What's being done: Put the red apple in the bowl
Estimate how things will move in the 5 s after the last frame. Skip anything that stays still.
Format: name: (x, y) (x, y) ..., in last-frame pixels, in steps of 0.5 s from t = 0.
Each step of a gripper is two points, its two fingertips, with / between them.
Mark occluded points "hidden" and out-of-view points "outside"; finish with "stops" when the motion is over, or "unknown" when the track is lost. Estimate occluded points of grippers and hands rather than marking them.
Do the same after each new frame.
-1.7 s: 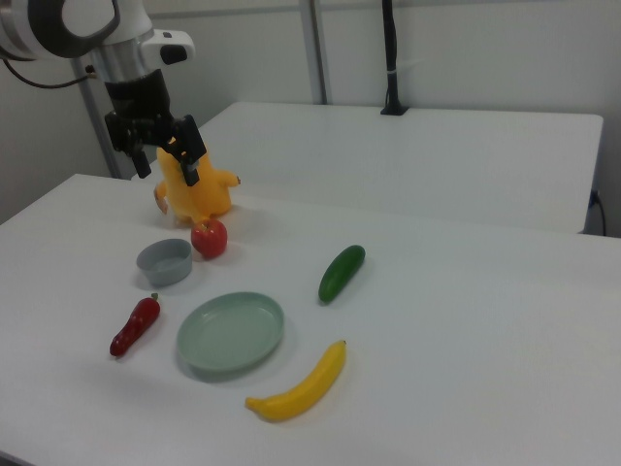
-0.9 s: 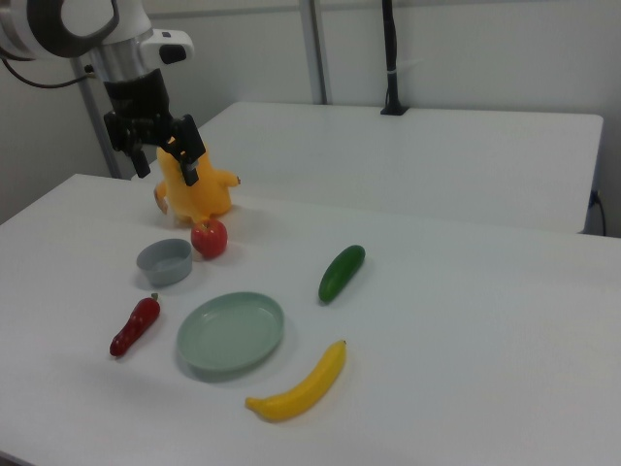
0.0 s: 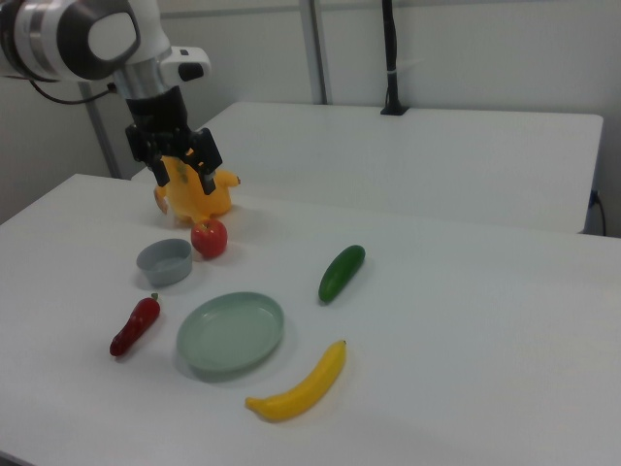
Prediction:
red apple: (209, 239) (209, 239) (209, 239) (209, 239) (209, 239) (209, 239) (209, 239) (209, 239) (210, 239) (209, 216) (197, 193)
gripper: (210, 191)/(169, 184) (235, 196)/(197, 188) (243, 192)/(207, 184) (232, 195)/(200, 185) (228, 208)/(196, 197) (228, 221)/(197, 211) (228, 231)/(197, 222) (228, 238)/(198, 231) (225, 238)/(199, 233) (226, 225)/(200, 220) (215, 184)/(188, 178)

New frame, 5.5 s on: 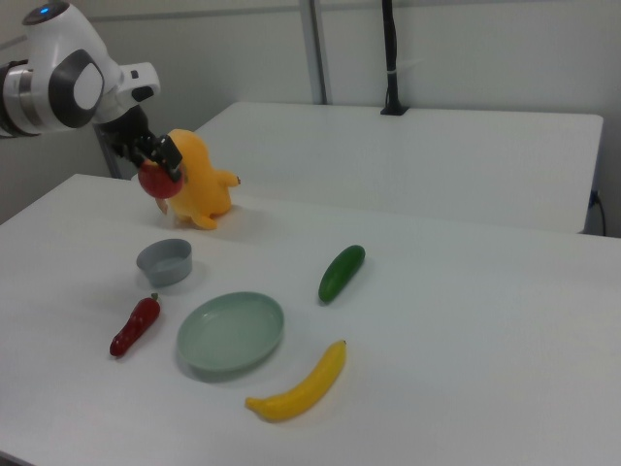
red apple: (160, 178) (155, 200) (151, 222) (149, 239) (153, 247) (157, 255) stops
gripper: (177, 178)/(149, 172) (158, 209)/(128, 205) (166, 229)/(136, 223) (167, 239)/(138, 234) (172, 250)/(143, 246) (176, 250)/(142, 245) (177, 239)/(142, 233) (170, 195)/(133, 191) (161, 184)/(125, 180) (176, 197)/(141, 186) (180, 205)/(137, 198)

